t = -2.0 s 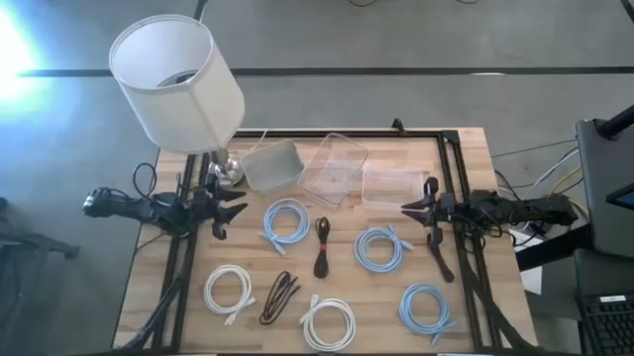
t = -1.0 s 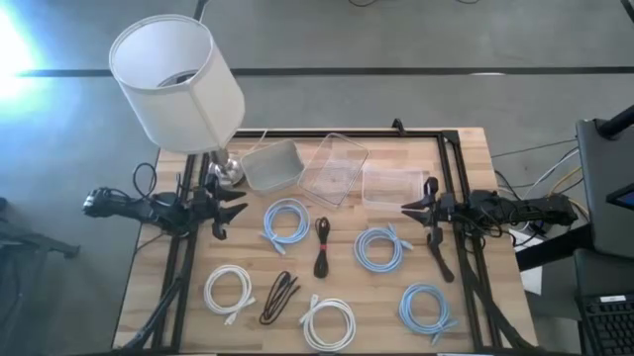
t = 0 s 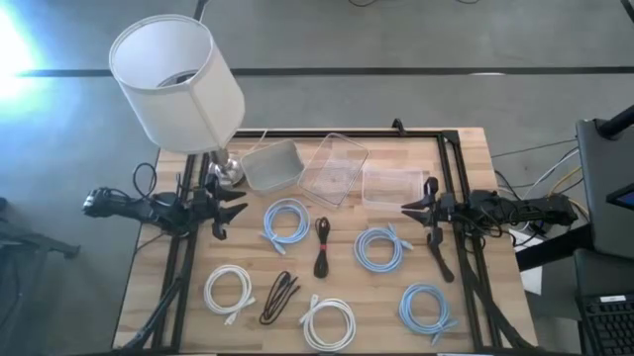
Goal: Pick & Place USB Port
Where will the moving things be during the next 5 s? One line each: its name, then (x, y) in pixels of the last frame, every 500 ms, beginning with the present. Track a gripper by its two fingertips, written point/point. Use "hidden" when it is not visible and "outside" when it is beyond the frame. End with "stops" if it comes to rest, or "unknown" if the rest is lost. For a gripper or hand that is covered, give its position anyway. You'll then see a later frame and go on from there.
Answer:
robot's left gripper: (247, 196)/(249, 206) (247, 196)/(249, 206) (247, 196)/(249, 206) (247, 196)/(249, 206) (247, 196)/(249, 206) (246, 193)/(249, 203) (249, 195)/(251, 204) (255, 196)/(256, 206) (264, 228)/(261, 239) (268, 243)/(266, 253) (274, 265)/(273, 274)
robot's right gripper: (401, 211)/(401, 208) (401, 211)/(401, 208) (401, 211)/(401, 208) (401, 211)/(401, 208) (401, 211)/(401, 208) (401, 211)/(401, 208) (401, 211)/(401, 208) (401, 211)/(401, 208) (401, 211)/(401, 208) (405, 206)/(404, 203) (412, 186)/(412, 183)

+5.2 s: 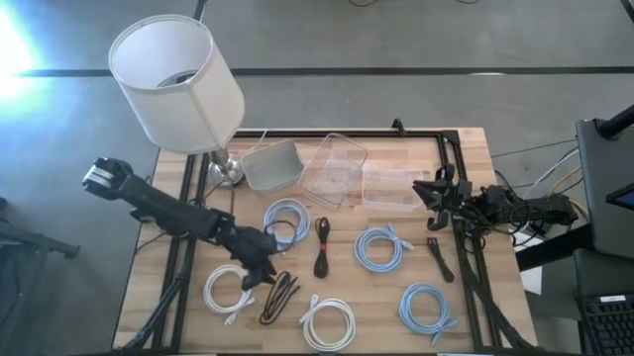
loosely bundled black cable: (279, 298) (278, 299) (278, 299) (277, 300) (277, 301) (276, 302) (276, 288) (277, 262) (281, 217) (280, 176) (272, 166)
coiled blue cable: (286, 223) (286, 223) (286, 223) (286, 223) (286, 223) (286, 223) (286, 223) (286, 221) (286, 215) stops
robot's left gripper: (277, 275)/(276, 283) (279, 283)/(280, 291) (276, 283)/(279, 290) (277, 288)/(280, 294) (279, 286)/(283, 293) (282, 286)/(285, 292) (292, 289)/(292, 290) (282, 242)/(282, 243) (289, 209)/(290, 210) (286, 182)/(286, 183) (278, 168)/(279, 169)
robot's right gripper: (412, 186)/(413, 183) (409, 189)/(411, 181) (388, 191)/(390, 183) (362, 197)/(364, 189) (354, 198)/(356, 189) stops

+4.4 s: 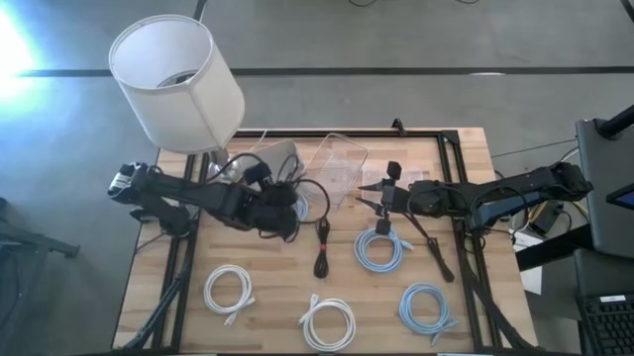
loosely bundled black cable: (282, 180) (273, 165) (270, 167) stops
robot's left gripper: (288, 188)/(288, 188) (277, 168)/(278, 169) (272, 171)/(272, 171) (273, 174)/(274, 177) (272, 172)/(275, 178) (269, 167)/(276, 180) (284, 181)/(289, 195) (285, 190)/(290, 206) (300, 217)/(303, 233) (310, 228)/(318, 239) (318, 233)/(327, 243)
robot's right gripper: (356, 198)/(358, 189) (356, 198)/(358, 189) (356, 198)/(358, 189) (356, 198)/(358, 189) (356, 198)/(358, 189) (356, 205)/(357, 196) (353, 215)/(354, 206) (362, 220)/(365, 212) stops

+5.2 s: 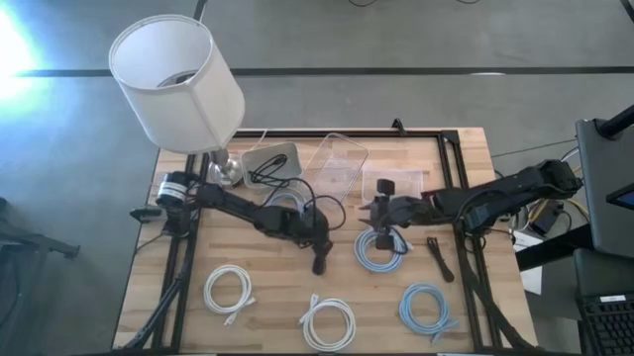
black cable with red tie: (320, 245) (317, 241) (314, 239) (312, 235) (295, 214) (279, 189) (276, 170) (279, 164) (280, 165) stops
robot's left gripper: (317, 231)/(326, 239) (317, 231)/(323, 238) (320, 236)/(322, 237) (321, 231)/(322, 233) (298, 204)/(300, 206) (283, 184)/(284, 187) (277, 167)/(278, 169) (283, 164)/(284, 167) (283, 168)/(285, 172) (283, 161)/(287, 168) (289, 165)/(294, 172)

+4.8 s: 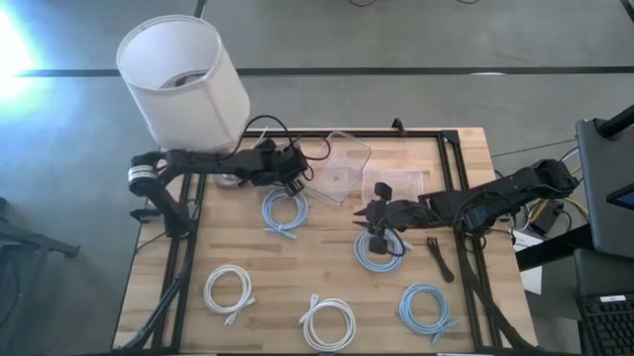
slim black cable bundle: (440, 259) (440, 259) (440, 259) (440, 259) (440, 259) (440, 259) (439, 259) (433, 261) (426, 264) (407, 246) (397, 230)
robot's left gripper: (286, 161)/(291, 168) (295, 176)/(299, 183) (303, 181)/(307, 189) (303, 180)/(307, 188) (303, 180)/(308, 188) (305, 180)/(310, 188) (305, 180)/(310, 188) (306, 179)/(310, 188) (307, 179)/(311, 187) (317, 189)/(320, 198) (327, 203)/(328, 213)
robot's right gripper: (353, 222)/(354, 216) (362, 234)/(363, 226) (400, 237)/(404, 232) (418, 242)/(423, 239) (434, 253)/(439, 251) (433, 251)/(439, 249) (430, 251)/(435, 250) (426, 254)/(429, 253) (420, 256)/(420, 256) (401, 242)/(401, 241) (390, 223)/(391, 222)

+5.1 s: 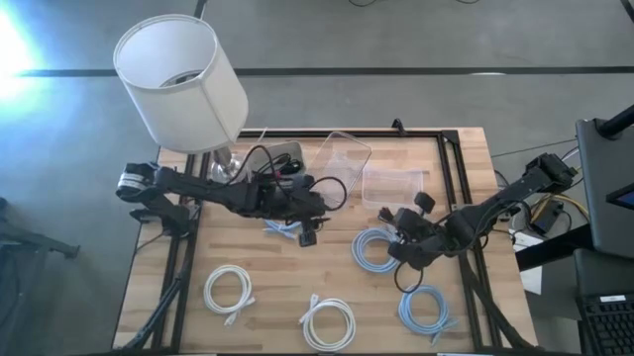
slim black cable bundle: (395, 226) (384, 222) (373, 217) (363, 213) (358, 214) (352, 215) (347, 216) (343, 216) (340, 215) (336, 211) (331, 205)
robot's left gripper: (329, 208)/(330, 217) (342, 221)/(341, 230) (344, 215)/(345, 225) (350, 215)/(350, 225) (351, 214)/(351, 224) (351, 215)/(351, 225) (351, 215)/(351, 225) (351, 216)/(351, 224) (350, 217)/(351, 221) (344, 215)/(345, 218) (328, 197)/(329, 200)
robot's right gripper: (388, 218)/(389, 217) (375, 210)/(376, 209) (369, 205)/(370, 204) (361, 208)/(362, 206) (357, 212)/(358, 210) (350, 214)/(350, 213) (346, 219)/(347, 217) (344, 217)/(344, 216) (342, 217)/(343, 211) (342, 217)/(344, 207) (343, 218)/(344, 206)

